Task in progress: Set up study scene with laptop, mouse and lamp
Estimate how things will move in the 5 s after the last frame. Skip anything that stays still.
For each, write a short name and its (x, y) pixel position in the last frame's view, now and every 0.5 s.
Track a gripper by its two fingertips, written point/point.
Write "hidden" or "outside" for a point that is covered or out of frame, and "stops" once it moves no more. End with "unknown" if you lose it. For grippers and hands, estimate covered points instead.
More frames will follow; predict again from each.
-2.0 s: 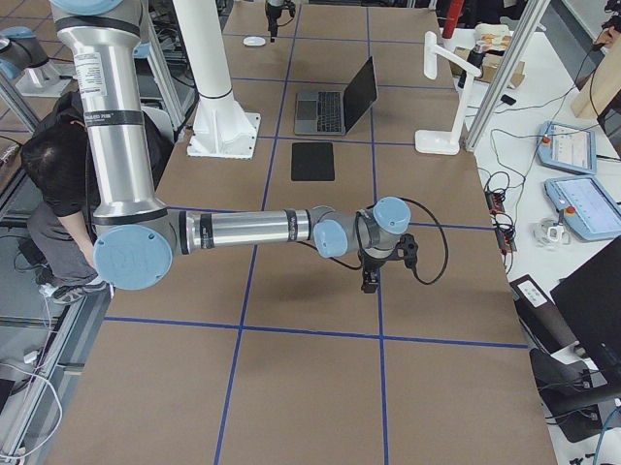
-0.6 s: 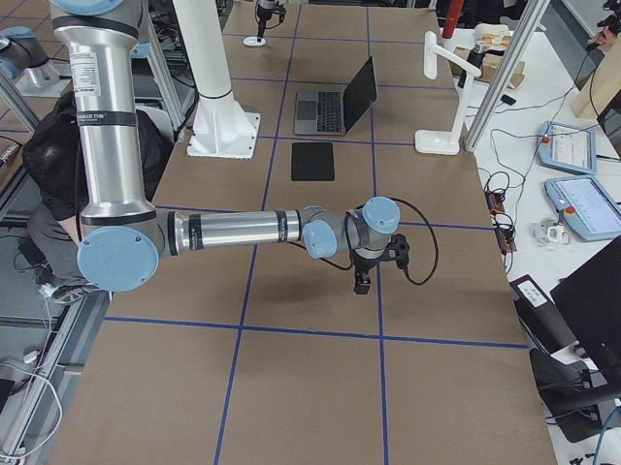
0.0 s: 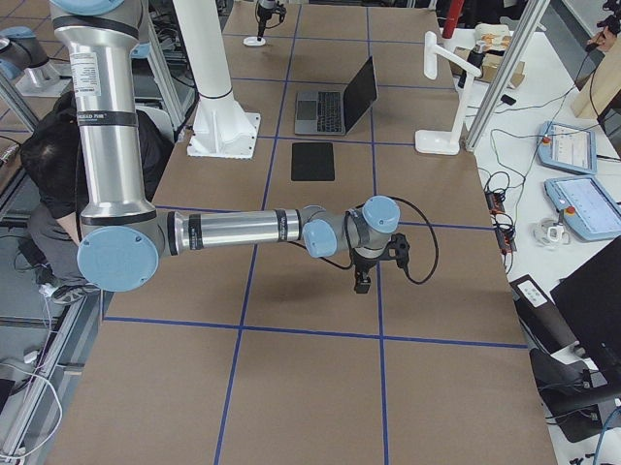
robot's left gripper: (259, 28)/(257, 38) (254, 33)/(252, 44) (253, 32)/(251, 42) (254, 31)/(252, 41) (254, 32)/(252, 42) stops

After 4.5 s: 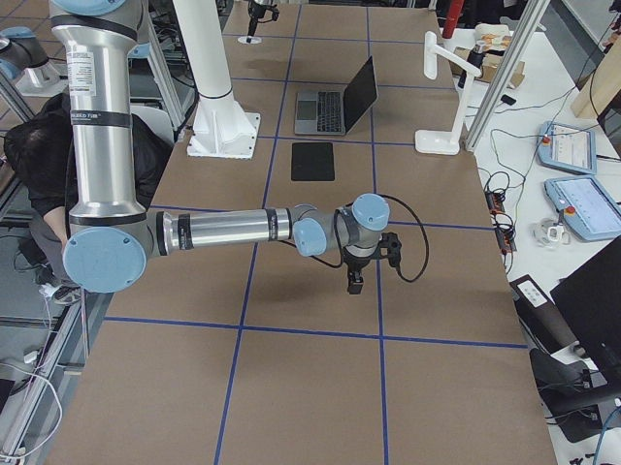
white computer mouse: (249, 40) (261, 45) (273, 51) (286, 56) (301, 63) (304, 75) (305, 93) (306, 118) (310, 137) (311, 144) (313, 151)
robot's left gripper: (247, 36)/(247, 40) (252, 36)/(252, 39) (263, 46)/(263, 49) (283, 53)/(285, 56) (298, 58)/(300, 63) (305, 66)/(307, 72) (302, 89)/(305, 96) (302, 114)/(306, 122) (307, 133)/(311, 142) (312, 146)/(316, 155) (310, 149)/(314, 158)

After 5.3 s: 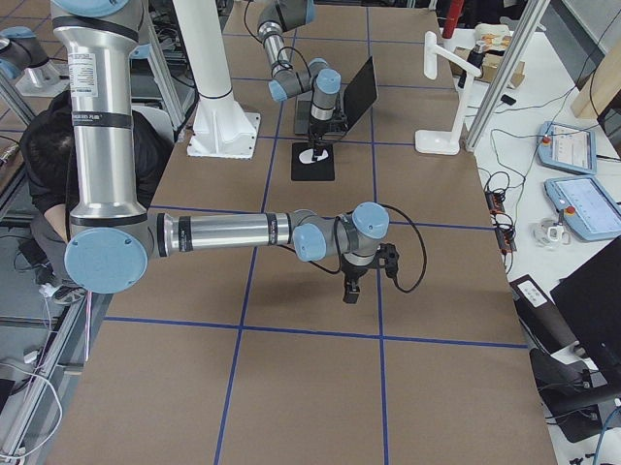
robot's left gripper: (310, 149)/(313, 159) (310, 145)/(315, 159) (317, 128)/(321, 140) (329, 83)/(329, 94) (338, 35)/(335, 47) outside/(351, 5) outside outside stops
robot's right gripper: (345, 272)/(347, 299) (347, 271)/(348, 299) (354, 272)/(356, 301) (357, 278)/(358, 306) (356, 282)/(354, 313) (339, 303)/(334, 336) (332, 310)/(324, 343) (329, 306)/(320, 339) stops

